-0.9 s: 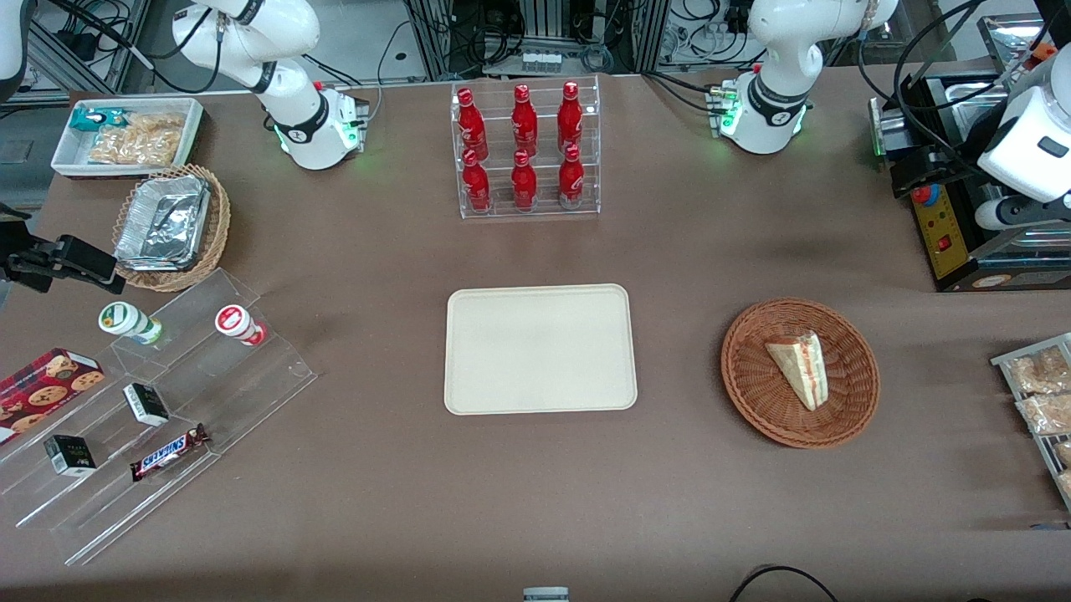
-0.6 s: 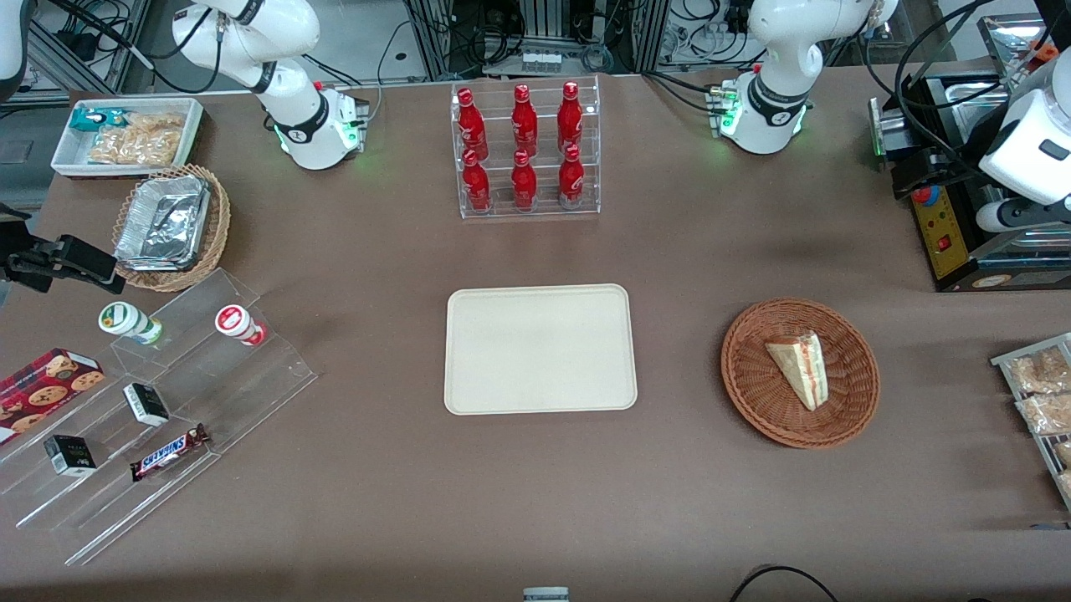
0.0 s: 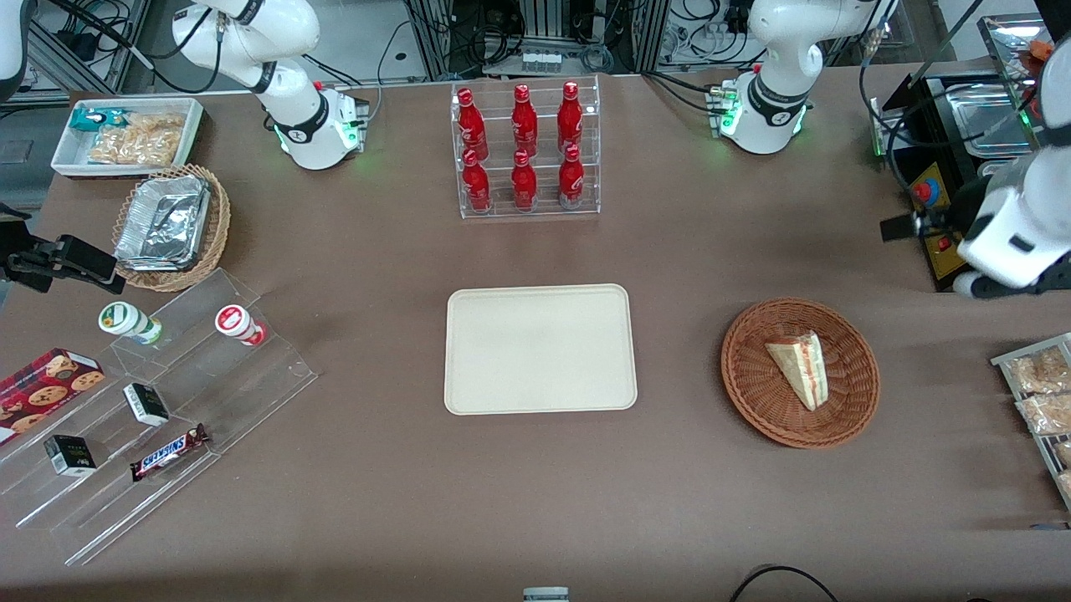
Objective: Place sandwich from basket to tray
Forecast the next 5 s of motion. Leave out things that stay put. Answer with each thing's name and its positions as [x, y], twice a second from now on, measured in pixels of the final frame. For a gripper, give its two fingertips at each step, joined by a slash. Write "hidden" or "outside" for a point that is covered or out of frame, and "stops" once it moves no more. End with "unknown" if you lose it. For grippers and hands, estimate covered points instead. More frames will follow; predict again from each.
wrapped triangular sandwich: [800, 368] [800, 368] [800, 370] [801, 371] [762, 366] [686, 355] [610, 344] [561, 341] [546, 348] stops
gripper: [886, 231]/[953, 219] [830, 332]/[879, 311] [796, 357]/[834, 334] [787, 356]/[824, 333] [790, 354]/[805, 344] [745, 347]/[753, 344] [618, 318]/[627, 316] [554, 317]/[564, 314] [540, 324]/[552, 322] [527, 330]/[561, 322] [537, 348]/[582, 334]

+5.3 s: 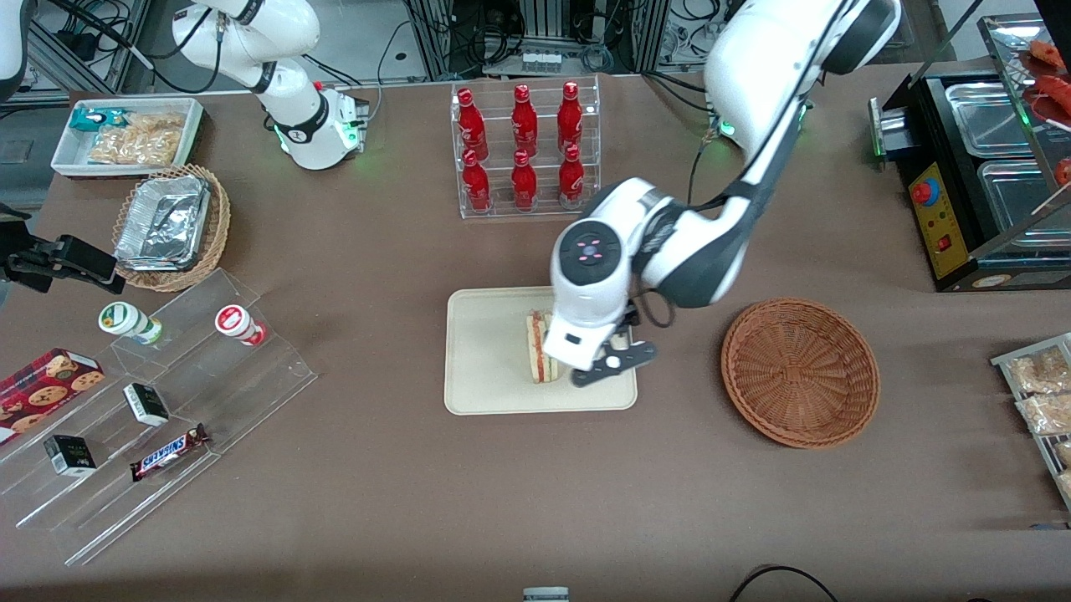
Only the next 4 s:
gripper: [569, 352]/[617, 334] [734, 322]/[793, 305] [860, 259]/[928, 242] [890, 232]/[960, 216] [878, 197]/[948, 181] [902, 216]/[973, 203] [891, 216]/[960, 205] [890, 207]/[959, 197] [889, 205]/[958, 195]

